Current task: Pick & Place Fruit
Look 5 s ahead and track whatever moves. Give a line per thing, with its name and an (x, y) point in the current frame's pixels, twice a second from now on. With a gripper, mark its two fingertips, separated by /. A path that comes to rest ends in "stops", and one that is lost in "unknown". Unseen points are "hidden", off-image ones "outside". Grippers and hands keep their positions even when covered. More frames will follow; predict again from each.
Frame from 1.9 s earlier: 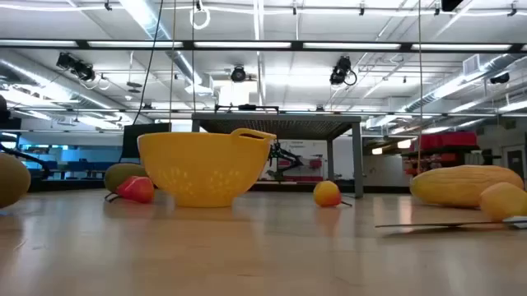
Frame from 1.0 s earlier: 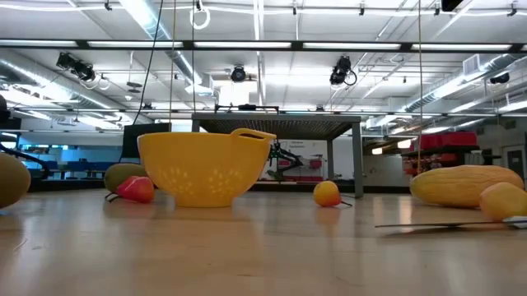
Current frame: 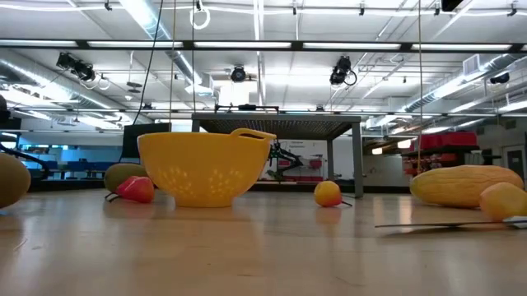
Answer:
robot's left gripper: outside outside outside outside outside outside outside outside (158, 17)/(146, 14) (152, 35)/(138, 32) (175, 48)/(136, 43)

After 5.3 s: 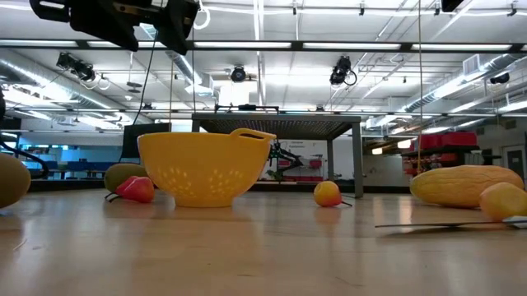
robot's left gripper: (184, 52)/(135, 47) (166, 76)/(108, 75) (158, 96)/(99, 99) (169, 121)/(111, 126) (175, 117)/(119, 124) (183, 127)/(125, 134) (178, 124)/(116, 132) (175, 158)/(114, 171) (175, 159)/(115, 171) (162, 162)/(123, 168) (154, 163)/(132, 167)

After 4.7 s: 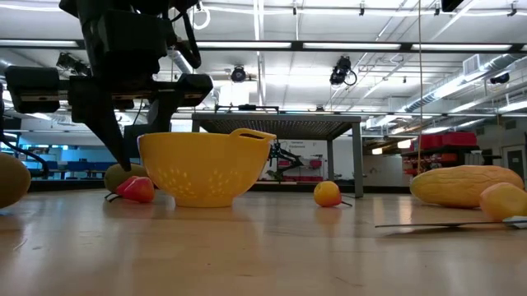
yellow colander: (204, 167) (205, 167) (207, 167) (208, 167) (208, 167) (212, 144) (219, 97) (230, 41) (240, 20) (236, 35) (241, 44)
robot's left gripper: (159, 162)/(127, 168) (151, 164)/(135, 166) (150, 164)/(146, 165) (149, 164)/(146, 165) (149, 164)/(146, 165) (155, 143)/(153, 144) (166, 93)/(164, 93) (182, 32)/(181, 32) (201, 14)/(199, 14) (208, 31)/(207, 31) (234, 40)/(233, 40)

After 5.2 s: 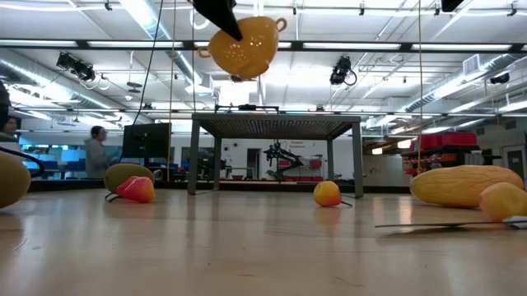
yellow colander: (244, 48) (249, 56) (254, 64) (259, 68) (263, 61) (263, 61) (266, 64) (272, 71) (274, 78) (268, 84) (262, 90)
robot's left gripper: (241, 39)/(240, 39) (247, 48)/(247, 48) (257, 54)/(257, 54) (263, 67)/(263, 67) (264, 55)/(264, 55) (265, 55)/(265, 55) (265, 55)/(265, 55) (273, 68)/(273, 68) (276, 69)/(276, 69) (266, 82)/(266, 82) (266, 84)/(266, 84)

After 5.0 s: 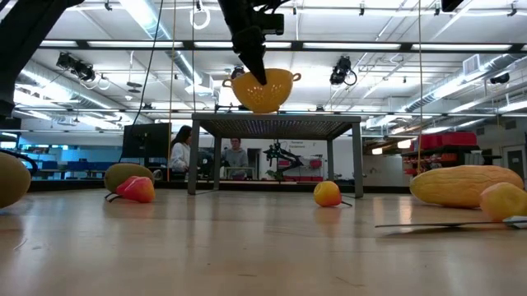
yellow colander: (262, 90) (263, 95) (278, 95) (277, 95) (277, 96) (276, 97) (274, 99) (275, 101) stops
robot's left gripper: (266, 84)/(266, 84) (263, 89)/(263, 89) (276, 91)/(276, 91) (276, 91)/(276, 91) (276, 91)/(276, 91) (276, 91)/(276, 91) (275, 93)/(275, 93) (273, 98)/(273, 98) (274, 98)/(272, 98) (275, 96)/(273, 96) (279, 82)/(277, 83)

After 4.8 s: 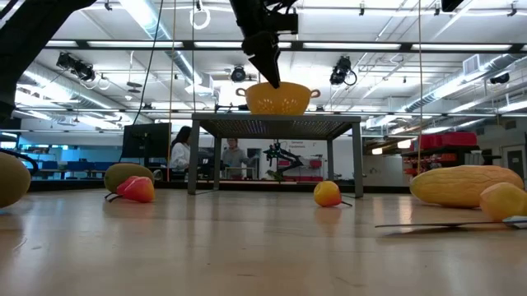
robot's left gripper: (278, 84)/(277, 85) (282, 80)/(280, 80) (283, 56)/(283, 53) (283, 51)/(281, 45) (282, 49)/(278, 40) (274, 51)/(269, 42) (241, 47)/(237, 38) (218, 37)/(216, 31) (198, 20)/(197, 12) outside outside

